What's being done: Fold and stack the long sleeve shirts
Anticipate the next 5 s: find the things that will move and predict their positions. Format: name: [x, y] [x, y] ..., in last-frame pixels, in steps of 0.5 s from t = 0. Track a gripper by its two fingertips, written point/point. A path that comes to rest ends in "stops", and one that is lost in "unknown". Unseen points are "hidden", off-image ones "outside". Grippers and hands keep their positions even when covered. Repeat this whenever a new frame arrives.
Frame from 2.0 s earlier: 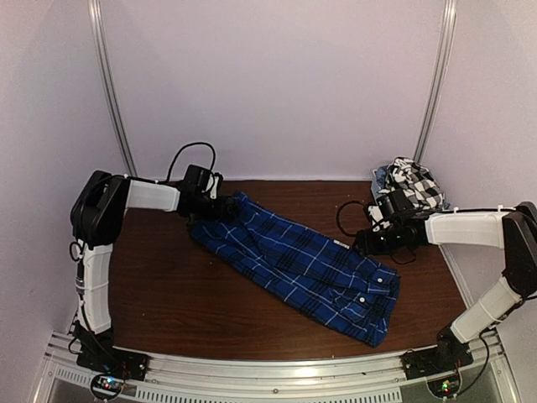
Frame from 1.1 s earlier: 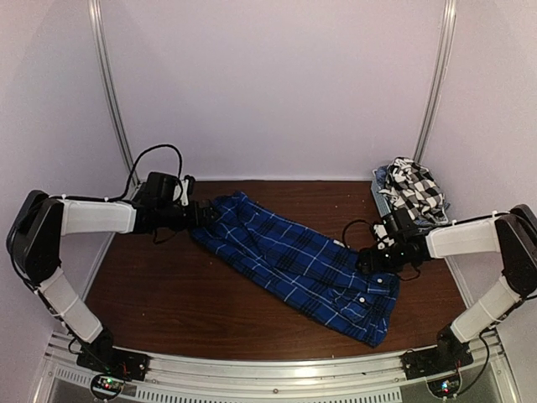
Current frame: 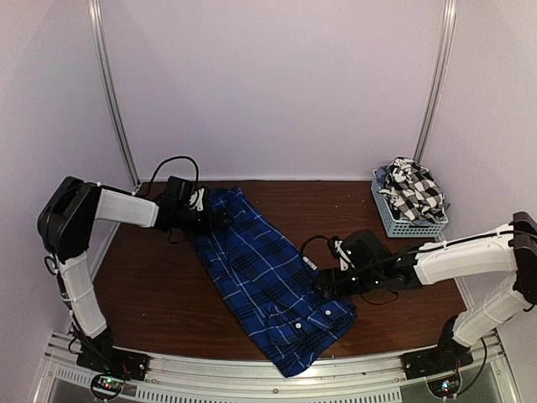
blue plaid shirt: [268, 281] [270, 278] [275, 270] [279, 264] [279, 264] [269, 264] [267, 264] [267, 264] [267, 264] [266, 266] [265, 270]
left gripper: [232, 222]/[232, 217] [250, 216]/[249, 210] [267, 208]/[265, 202] [278, 202]/[276, 196] [262, 183]/[260, 176] [233, 214]/[232, 209] [230, 280]/[229, 275] [233, 312]/[235, 306] [235, 336]/[241, 327] [236, 354]/[242, 344] [233, 354]/[237, 346]
right gripper: [313, 286]/[318, 295] [318, 286]/[323, 295] [320, 285]/[325, 293] [315, 280]/[320, 289] [313, 284]/[318, 293] [294, 299]/[299, 307] [301, 295]/[306, 302] [304, 307]/[310, 315] [304, 324]/[312, 332] [306, 337]/[315, 345] [308, 337]/[317, 345]

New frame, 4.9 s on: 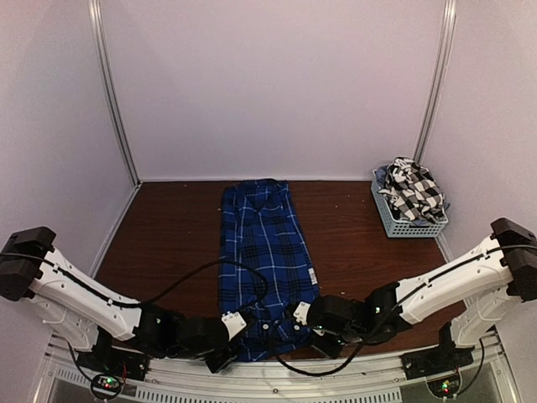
blue plaid shirt: [265, 272] [262, 264] [260, 256] [259, 248] [258, 243] stops
left gripper: [233, 361]/[238, 353] [230, 322]/[232, 316] [226, 289]/[226, 285] [223, 265]/[223, 261] [221, 244]/[221, 240] [219, 229]/[218, 224] [234, 242]/[234, 236] [237, 249]/[236, 243] [231, 232]/[231, 227] [233, 247]/[232, 241] [236, 275]/[236, 269]
right gripper: [310, 343]/[319, 351] [301, 311]/[308, 318] [293, 280]/[299, 287] [288, 252]/[293, 257] [281, 236]/[285, 240] [270, 240]/[274, 245] [267, 247]/[272, 252] [275, 247]/[279, 253] [275, 243]/[279, 248] [278, 255]/[282, 261] [282, 275]/[286, 281]

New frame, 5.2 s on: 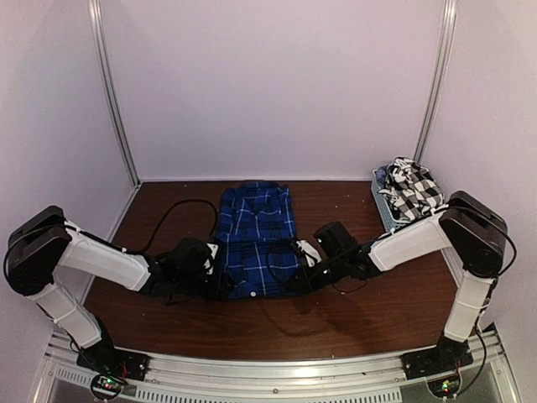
blue plaid shirt: [257, 243] [258, 250] [259, 257] [259, 263] [259, 263] [260, 264] [266, 269] [271, 270] [274, 267] [278, 267] [282, 276]
left gripper: [238, 289]/[237, 283] [232, 300]/[231, 294] [226, 310]/[225, 304] [221, 319]/[220, 313] [224, 321]/[223, 315] [226, 323]/[226, 317] [225, 333]/[236, 323] [218, 348]/[238, 337] [227, 340]/[234, 329] [233, 332]/[238, 322] [248, 320]/[251, 315]
right gripper: [284, 285]/[289, 290] [285, 295]/[290, 301] [286, 306]/[290, 313] [286, 316]/[291, 322] [286, 320]/[293, 327] [288, 324]/[295, 330] [299, 322]/[305, 328] [304, 314]/[310, 320] [309, 308]/[314, 313] [312, 303]/[317, 309] [319, 301]/[330, 310]

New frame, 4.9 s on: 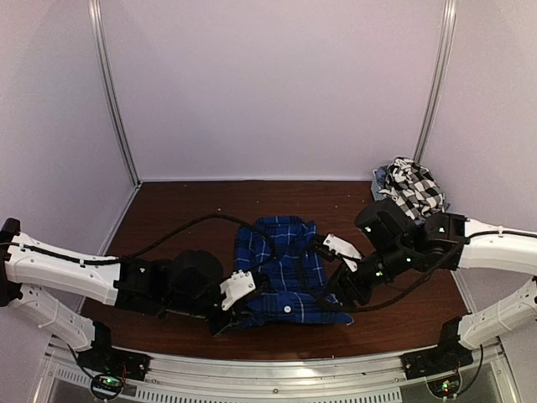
blue plaid shirt: [282, 275] [279, 277] [278, 283] [278, 300] [279, 314] [280, 301] [280, 290] [278, 284] [279, 280] [278, 277] [281, 284]
left gripper: [248, 320]/[251, 314] [250, 325]/[253, 319] [247, 331]/[250, 326] [243, 351]/[246, 346] [242, 353]/[245, 349] [245, 313]/[248, 309] [245, 280]/[249, 276] [244, 266]/[247, 263] [245, 269]/[248, 264] [240, 270]/[243, 265] [238, 277]/[242, 272]
right gripper: [320, 298]/[331, 307] [317, 324]/[325, 330] [318, 330]/[324, 336] [319, 345]/[324, 350] [316, 346]/[320, 350] [311, 307]/[315, 312] [308, 278]/[311, 282] [307, 266]/[310, 270] [307, 260]/[310, 264] [310, 259]/[312, 264] [316, 268]/[319, 273]

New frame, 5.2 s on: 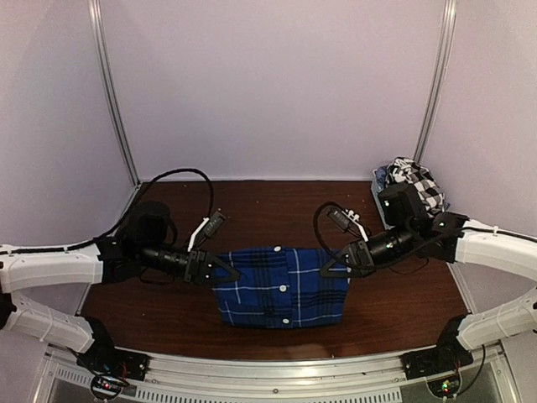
blue plaid shirt: [283, 287] [283, 286] [283, 286] [283, 287] [283, 287] [283, 287] [283, 287] [283, 287] [283, 287] [286, 291] [287, 300]
left gripper: [237, 280]/[241, 275] [243, 272]/[246, 267] [245, 267]/[248, 262] [239, 265]/[242, 259] [241, 265]/[243, 259] [259, 286]/[260, 280] [253, 296]/[253, 290] [250, 287]/[251, 281] [275, 308]/[277, 301] [278, 321]/[281, 314] [261, 328]/[264, 320]
right gripper: [319, 271]/[321, 276] [316, 263]/[318, 267] [315, 257]/[318, 261] [323, 249]/[326, 253] [324, 241]/[328, 246] [303, 271]/[307, 277] [306, 276]/[309, 281] [313, 250]/[316, 255] [297, 243]/[300, 248] [299, 259]/[303, 264] [306, 268]/[310, 273]

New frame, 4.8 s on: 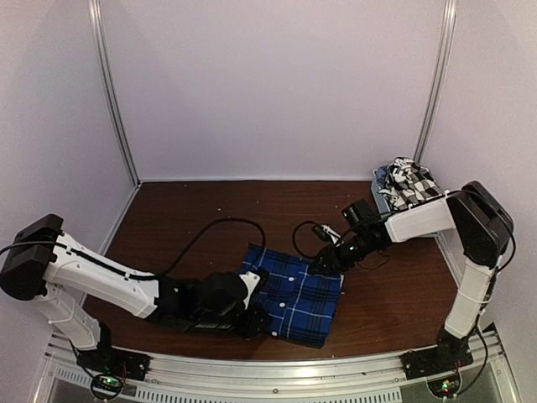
blue plaid shirt: [289, 296] [284, 304] [280, 312] [280, 312] [280, 312] [301, 289] [378, 218] [366, 242] [303, 280] stops
left gripper: [270, 325]/[273, 318] [251, 332]/[253, 322] [234, 338]/[236, 326] [243, 341]/[243, 330] [248, 341]/[248, 332] [235, 320]/[236, 314] [217, 287]/[218, 281] [221, 287]/[222, 281] [217, 287]/[218, 280] [225, 286]/[227, 280] [241, 287]/[242, 281]
right gripper: [307, 269]/[311, 274] [305, 268]/[309, 273] [302, 269]/[307, 274] [297, 286]/[302, 291] [294, 292]/[298, 296] [315, 266]/[318, 271] [377, 199]/[382, 204] [345, 227]/[352, 231] [267, 289]/[275, 290] [311, 243]/[317, 249] [323, 250]/[328, 256]

